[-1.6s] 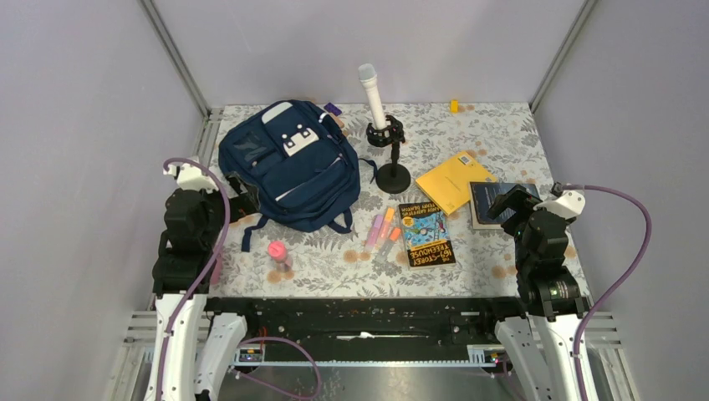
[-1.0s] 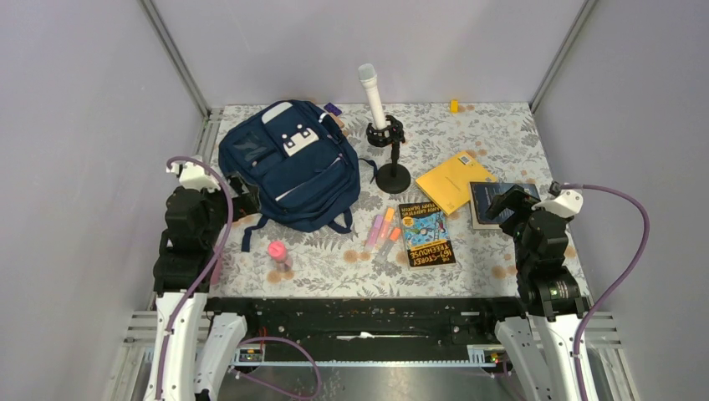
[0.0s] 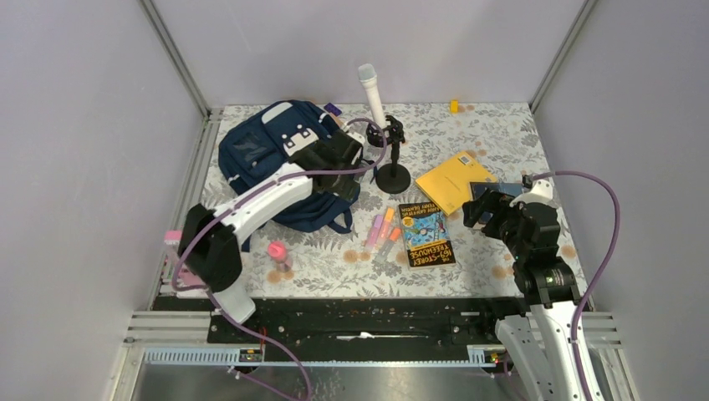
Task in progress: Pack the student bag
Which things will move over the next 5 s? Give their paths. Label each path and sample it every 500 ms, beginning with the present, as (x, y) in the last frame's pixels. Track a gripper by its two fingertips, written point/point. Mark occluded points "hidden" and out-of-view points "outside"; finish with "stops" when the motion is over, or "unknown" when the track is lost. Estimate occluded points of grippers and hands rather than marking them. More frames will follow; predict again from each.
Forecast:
navy blue backpack: (290, 165) (290, 165) (290, 165) (290, 165) (291, 178) (291, 192) (296, 197) (297, 204) (297, 206) (302, 205) (315, 200)
pink-capped pencil tube: (280, 257) (280, 257) (280, 257) (280, 257) (281, 271) (282, 286) (295, 292) stops
robot's left gripper: (316, 176)/(345, 191) (333, 174)/(357, 185) (336, 179)/(353, 189) (342, 183)/(343, 183) (323, 180)/(323, 181) (328, 199)/(329, 200) (334, 204)/(335, 204) (333, 220)/(333, 221) (334, 224)/(335, 224) (335, 222)/(335, 223) (336, 217)/(336, 218)
robot's right gripper: (465, 204)/(494, 212) (465, 204)/(494, 212) (465, 204)/(495, 212) (466, 203)/(496, 212) (467, 203)/(497, 211) (443, 206)/(469, 207) (401, 204)/(423, 207) (359, 195)/(380, 202) (341, 198)/(361, 205) (352, 199)/(352, 199) (363, 203)/(363, 203)

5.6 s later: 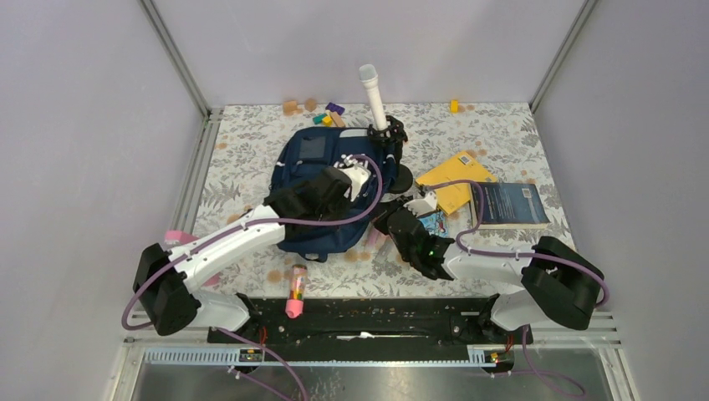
navy blue backpack: (331, 188) (327, 183) (318, 183) (312, 187) (309, 187) (307, 185) (306, 185) (306, 186) (308, 187) (311, 187) (314, 188)
robot's left gripper: (337, 212)/(338, 212) (328, 203)/(329, 203) (322, 203)/(323, 203) (314, 200)/(315, 200) (309, 195)/(309, 195) (305, 193)/(306, 193) (304, 193)/(305, 193) (304, 193)/(305, 193) (309, 195)/(309, 196) (316, 199)/(317, 200) (323, 201)/(324, 201)
robot's right gripper: (370, 204)/(370, 204) (384, 192)/(408, 200) (382, 206)/(405, 201) (361, 196)/(378, 189) (357, 195)/(371, 190) (354, 182)/(363, 177) (355, 180)/(358, 178) (355, 181)/(355, 181) (364, 186)/(364, 186) (370, 192)/(370, 192) (366, 202)/(366, 202)

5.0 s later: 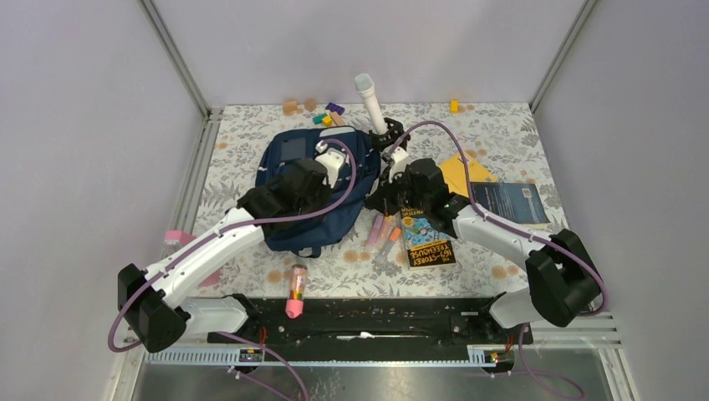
robot's left gripper: (323, 201)/(324, 201) (329, 206)/(330, 206) (329, 209)/(329, 210) (328, 211)/(328, 212) (324, 209)/(324, 209) (320, 213)/(321, 214) (315, 213)/(316, 214) (313, 215)/(313, 216) (312, 217)/(313, 218) (301, 202)/(326, 222) (330, 219)/(350, 230)
robot's right gripper: (366, 202)/(366, 202) (353, 218)/(353, 218) (343, 224)/(343, 224) (335, 228)/(335, 228) (328, 235)/(343, 226) (360, 220)/(381, 216) (353, 212)/(376, 214) (353, 196)/(367, 210) (343, 192)/(348, 199) (341, 198)/(341, 198) (351, 196)/(351, 196)

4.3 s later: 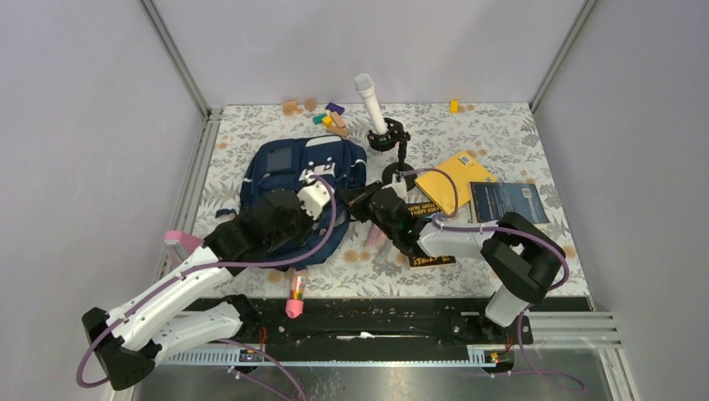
navy blue backpack: (302, 198) (309, 196) (316, 193) (323, 191) (325, 189) (327, 188) (329, 188) (335, 189) (337, 189) stops
white microphone on black stand: (388, 136) (388, 136) (388, 136) (389, 136) (390, 136) (391, 136) (393, 136) (397, 134) (400, 132) stops
robot's left gripper: (307, 214)/(315, 222) (318, 206)/(342, 221) (336, 233)/(353, 238) (328, 243)/(342, 245) (339, 242)/(353, 243) (345, 240)/(346, 240) (345, 240)/(346, 240) (334, 241)/(334, 241) (328, 234)/(328, 234) (326, 229)/(327, 229) (317, 231)/(317, 231)
robot's right gripper: (338, 193)/(338, 193) (346, 198)/(346, 198) (359, 193)/(359, 193) (361, 192)/(361, 192) (361, 192)/(361, 192) (363, 191)/(363, 191) (366, 193)/(366, 193) (371, 192)/(371, 192) stops

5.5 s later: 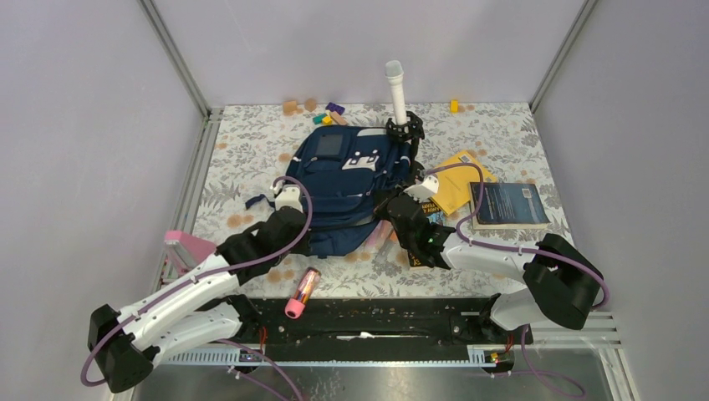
robot's left gripper: (307, 234)/(307, 234) (297, 236)/(297, 236) (305, 239)/(306, 239) (307, 237)/(308, 237) (307, 235)/(308, 235) (306, 233)/(307, 233) (307, 232)/(307, 232) (300, 228)/(300, 228) (290, 224)/(291, 224) (281, 222)/(282, 222) (279, 215)/(280, 215)
robot's right gripper: (378, 190)/(378, 190) (380, 191)/(380, 191) (377, 185)/(399, 188) (367, 228)/(385, 209) (343, 249)/(350, 229) (338, 235)/(343, 222) (342, 228)/(342, 228) (345, 226)/(345, 226) (349, 226)/(349, 226) stops

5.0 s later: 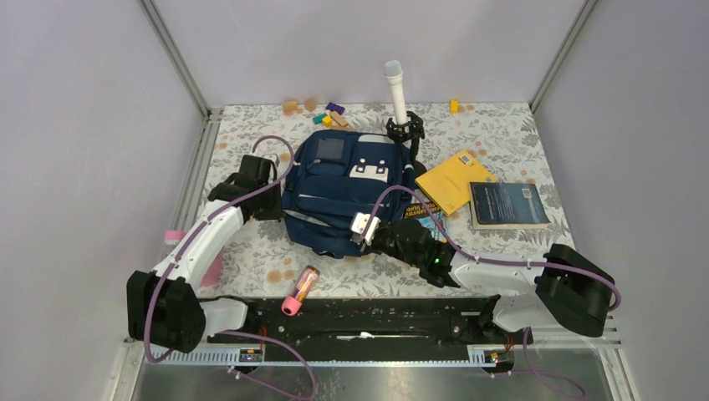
robot's left gripper: (279, 215)/(280, 215) (276, 201)/(276, 201) (278, 206)/(279, 206) (280, 205)/(281, 205) (282, 206)/(282, 206) (282, 205)/(283, 205) (282, 203)/(283, 202) stops
robot's right gripper: (353, 226)/(353, 226) (350, 234)/(363, 211) (342, 231)/(360, 204) (321, 250)/(336, 220) (308, 264)/(320, 232) (308, 252)/(323, 223) (316, 232)/(316, 232) (326, 229)/(326, 229) (332, 230)/(332, 229) (335, 233)/(335, 233) (347, 240)/(347, 240)

